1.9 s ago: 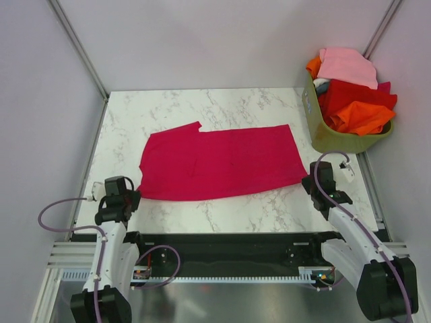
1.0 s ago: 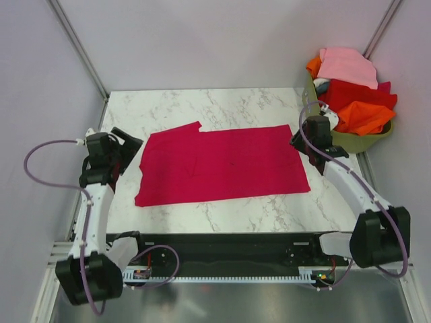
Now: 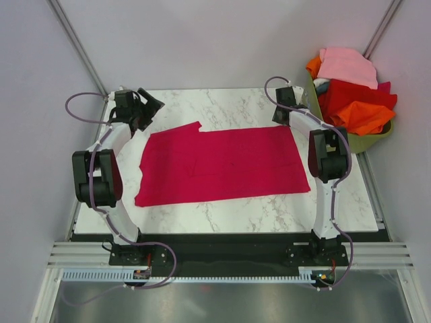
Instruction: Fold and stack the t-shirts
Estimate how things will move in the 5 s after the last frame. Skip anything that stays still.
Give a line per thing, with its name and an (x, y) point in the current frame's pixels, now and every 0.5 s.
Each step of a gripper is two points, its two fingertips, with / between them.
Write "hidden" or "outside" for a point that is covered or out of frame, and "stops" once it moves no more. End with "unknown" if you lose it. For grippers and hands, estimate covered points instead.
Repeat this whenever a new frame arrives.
robot's left gripper: (152, 119)/(163, 104) (150, 116)/(164, 104) (152, 123)/(166, 112) (156, 129)/(168, 121) (150, 135)/(164, 128) (153, 136)/(161, 132) (158, 134)/(158, 133) (151, 132)/(157, 129) (146, 128)/(158, 122) (149, 137)/(159, 131) (156, 130)/(156, 130)

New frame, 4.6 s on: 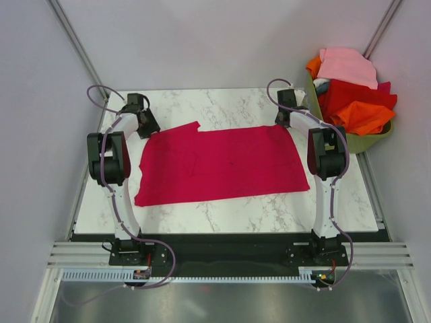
robot's left gripper: (151, 136)/(159, 131) (155, 132)/(155, 132) (152, 123)/(163, 118) (190, 113)/(202, 113) (191, 121)/(198, 122) (193, 122)/(193, 122) (191, 122)/(191, 122) (190, 137)/(190, 137) (202, 154)/(209, 154) (164, 145)/(178, 141) (162, 145)/(175, 141)
robot's right gripper: (284, 124)/(284, 124) (283, 124)/(283, 124) (282, 125)/(282, 125) (282, 125)/(282, 125) (281, 125)/(281, 125) (281, 125)/(281, 125) (283, 126)/(283, 126) (286, 129)/(286, 129) (288, 139)/(288, 139) stops

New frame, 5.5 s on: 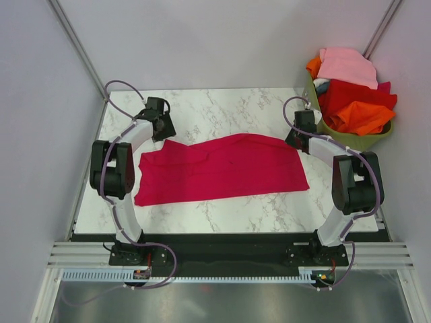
robot's left gripper: (163, 139)/(173, 135) (169, 139)/(169, 139) (160, 126)/(160, 126) (150, 113)/(150, 113) (151, 119)/(151, 119) (148, 126)/(148, 126) (146, 134)/(146, 134) (147, 151)/(147, 151) (149, 172)/(151, 170) (143, 170)/(152, 164) (146, 160)/(153, 154)
robot's right gripper: (290, 142)/(290, 142) (290, 141)/(290, 141) (290, 135)/(290, 135) (291, 130)/(291, 130) (292, 133)/(292, 133) (297, 138)/(297, 138) (298, 147)/(298, 147) (298, 157)/(298, 157) (296, 162)/(303, 166) (286, 153)/(293, 157) (223, 153)/(229, 154)

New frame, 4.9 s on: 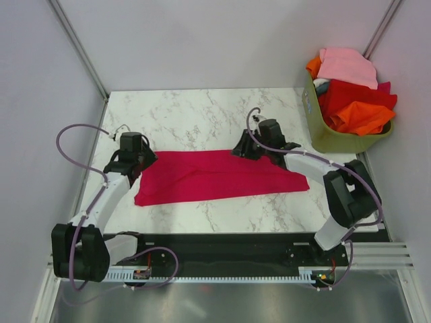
crimson t-shirt: (220, 175) (220, 175) (219, 174) (219, 174) (219, 175) (220, 175) (220, 175) (218, 174) (214, 170) (207, 174) (201, 180)
robot's left gripper: (146, 161)/(154, 155) (152, 165)/(158, 160) (154, 163)/(159, 159) (154, 163)/(158, 158) (153, 167)/(158, 162) (150, 164)/(154, 160) (151, 161)/(151, 161) (154, 161)/(154, 161) (158, 153)/(158, 153) (184, 124)/(184, 124) (217, 117)/(217, 117)
robot's right gripper: (232, 153)/(238, 154) (189, 157)/(195, 158) (180, 166)/(185, 166) (183, 175)/(187, 175) (187, 176)/(191, 175) (195, 167)/(200, 166) (256, 159)/(256, 159) (266, 164)/(266, 164) (266, 167)/(266, 167) (232, 189)/(232, 189) (210, 188)/(215, 187)

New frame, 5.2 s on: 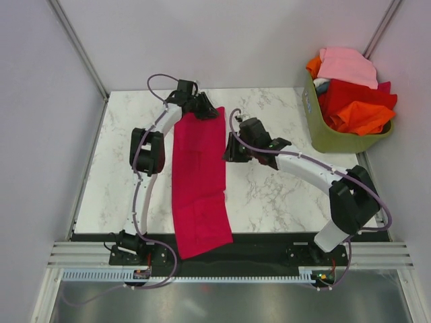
crimson t-shirt: (199, 182) (199, 182) (200, 182) (208, 172) (217, 156) stops
robot's left gripper: (217, 117)/(219, 115) (187, 109)/(191, 107) (169, 119)/(171, 117) (173, 122)/(175, 121) (179, 125)/(182, 122) (181, 153)/(191, 149) (179, 190)/(190, 186) (182, 208)/(191, 205) (188, 213)/(193, 211) (191, 213)/(191, 213) (191, 216)/(191, 216)
robot's right gripper: (222, 159)/(228, 159) (222, 135)/(230, 137) (219, 127)/(223, 129) (231, 119)/(231, 119) (238, 103)/(242, 108) (238, 125)/(246, 129) (241, 191)/(250, 191) (233, 208)/(241, 207) (235, 214)/(242, 213) (244, 216)/(244, 216) (248, 218)/(255, 218)

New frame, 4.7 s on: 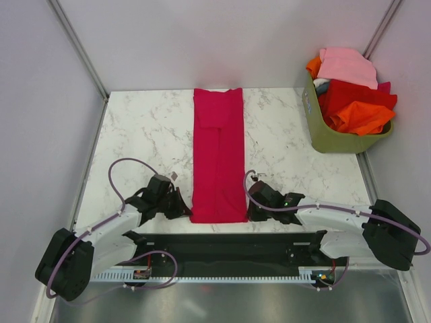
crimson t-shirt: (219, 156) (219, 158) (219, 158) (219, 158) (220, 158) (220, 159) (220, 159) (220, 159) (220, 159) (220, 152) (220, 143)
robot's left gripper: (191, 213)/(191, 213) (189, 218)/(196, 216) (187, 203)/(196, 200) (190, 199)/(192, 198) (193, 198)/(193, 198) (189, 205)/(196, 203) (189, 220)/(195, 218) (192, 225)/(196, 223) (196, 225)/(196, 225) (201, 208)/(201, 208) (196, 171)/(196, 171)
robot's right gripper: (247, 216)/(247, 216) (247, 217)/(255, 217) (239, 202)/(248, 202) (241, 200)/(245, 199) (250, 200)/(250, 200) (249, 207)/(255, 207) (245, 217)/(252, 218) (249, 223)/(249, 223) (249, 222)/(249, 222) (248, 204)/(248, 204) (249, 167)/(249, 167)

